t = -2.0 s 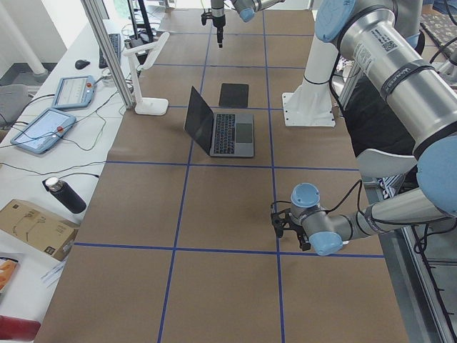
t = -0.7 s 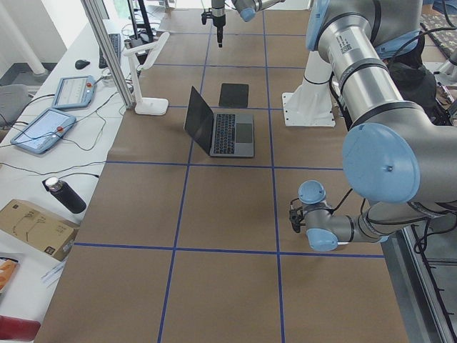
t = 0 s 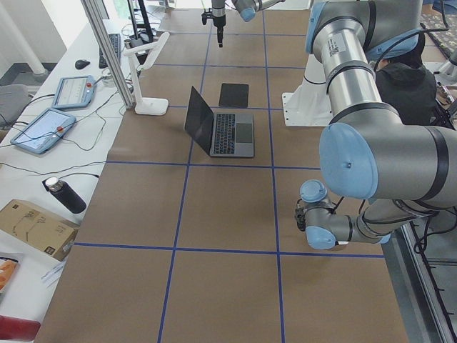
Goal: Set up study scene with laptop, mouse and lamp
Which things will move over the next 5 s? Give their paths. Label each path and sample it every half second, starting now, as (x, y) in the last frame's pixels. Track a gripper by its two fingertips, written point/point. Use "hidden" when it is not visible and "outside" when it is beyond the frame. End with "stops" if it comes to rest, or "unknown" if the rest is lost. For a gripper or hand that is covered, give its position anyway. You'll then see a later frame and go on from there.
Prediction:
robot's left gripper: (335, 242)/(331, 222) (337, 245)/(334, 224) (338, 247)/(334, 226) (339, 249)/(336, 228) (340, 250)/(337, 230) (340, 249)/(337, 229) (341, 250)/(338, 229) (341, 248)/(338, 230) (342, 246)/(340, 233) (342, 242)/(340, 228) (344, 209)/(340, 196)

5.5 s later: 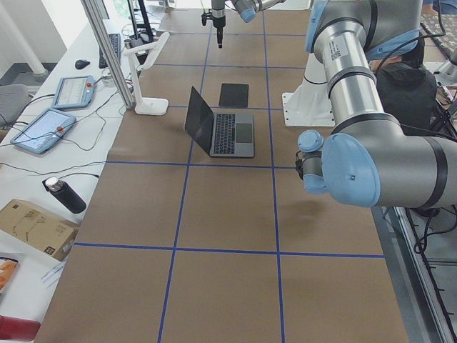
white computer mouse: hidden hidden hidden (259, 98) (248, 92) (237, 87) (235, 87) (233, 87) (231, 88) (233, 91) (233, 92)
robot's left gripper: (337, 185)/(332, 173) (310, 153)/(306, 143) (284, 123)/(280, 114) (267, 103)/(264, 95) (250, 95)/(249, 87) (240, 93)/(239, 87) (235, 93)/(236, 87) (235, 95)/(235, 89) stops

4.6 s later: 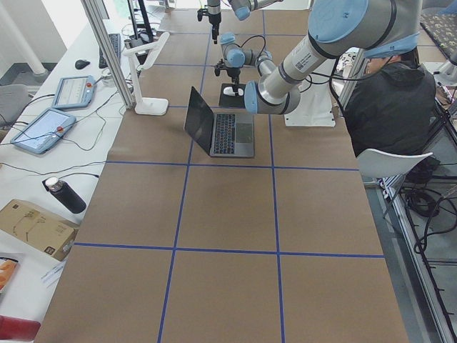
robot's left gripper: (238, 96)/(239, 90) (237, 97)/(238, 88) (236, 99)/(237, 89) (233, 112)/(235, 100) (220, 141)/(225, 128) (185, 182)/(195, 165) (190, 225)/(200, 205) (203, 247)/(210, 224) (207, 249)/(213, 224) stops
robot's right gripper: (216, 44)/(218, 36) (216, 43)/(218, 35) (213, 37)/(215, 30) (211, 28)/(212, 21) (213, 14)/(212, 7) (218, 4)/outside (224, 5)/outside (226, 6)/(227, 1) stops

